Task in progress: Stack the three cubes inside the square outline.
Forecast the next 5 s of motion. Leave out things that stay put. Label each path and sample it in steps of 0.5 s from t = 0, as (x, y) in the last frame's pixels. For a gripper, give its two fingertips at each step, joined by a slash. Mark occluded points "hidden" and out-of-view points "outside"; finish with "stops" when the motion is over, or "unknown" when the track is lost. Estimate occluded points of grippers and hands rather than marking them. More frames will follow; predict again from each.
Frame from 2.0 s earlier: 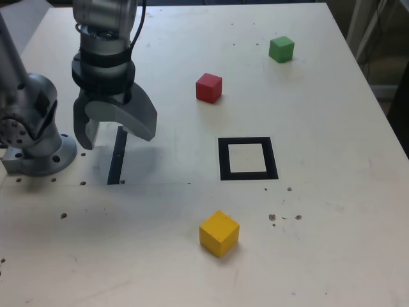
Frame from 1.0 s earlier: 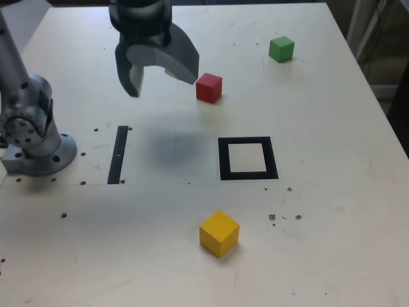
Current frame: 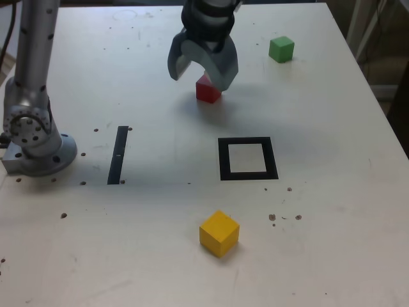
red cube: (209, 88) (210, 88) (210, 89) (210, 90) (203, 98) (226, 120) (234, 131) (243, 142) (245, 149) (246, 154) (246, 155)
gripper: (223, 99)/(185, 77) (219, 109)/(193, 94) (213, 107)/(199, 100) (212, 104)/(202, 99) (207, 114)/(194, 110) (231, 138)/(216, 135) (242, 160)/(228, 157) (247, 163)/(233, 159) (255, 173)/(232, 166) (280, 179)/(227, 160) (283, 153)/(223, 136)

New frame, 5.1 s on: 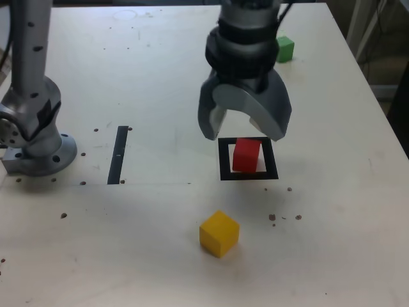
yellow cube: (219, 233) (219, 233) hidden hidden hidden (214, 210) (224, 166) (236, 120) (241, 122) (244, 131) (246, 138)
gripper: (282, 150)/(220, 131) (250, 226)/(194, 182) (229, 263)/(183, 215) (221, 265)/(190, 230) (221, 249)/(205, 231) (218, 241)/(202, 225) (239, 165)/(223, 152) (252, 121)/(235, 112) (248, 136)/(230, 131) (252, 146)/(233, 139) (255, 156)/(235, 149)

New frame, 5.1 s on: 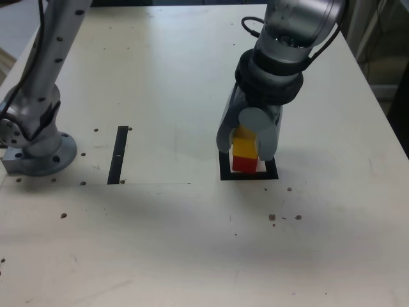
gripper: (257, 156)/(235, 148) (263, 154)/(235, 145) (286, 161)/(231, 142) (281, 117)/(223, 100) (284, 56)/(229, 41) (310, 28)/(260, 20) (304, 19)/(259, 18) (297, 47)/(256, 43) (308, 53)/(269, 51) (305, 61)/(270, 59) (290, 60)/(271, 59)

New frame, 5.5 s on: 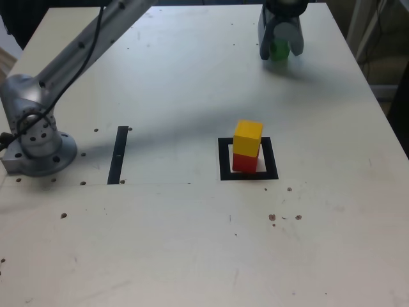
green cube: (280, 49) (275, 47) (267, 49) (255, 66) (243, 89) (235, 108) (241, 111) (246, 114) (248, 119) (255, 120) (256, 120)
gripper: (282, 56)/(273, 55) (278, 57)/(272, 56) (275, 50)/(267, 49) (251, 60)/(242, 59) (241, 91)/(232, 88) (238, 117)/(230, 115) (251, 121)/(243, 119) (253, 121)/(244, 119) (263, 131)/(243, 125) (301, 135)/(239, 117) (288, 94)/(223, 80)

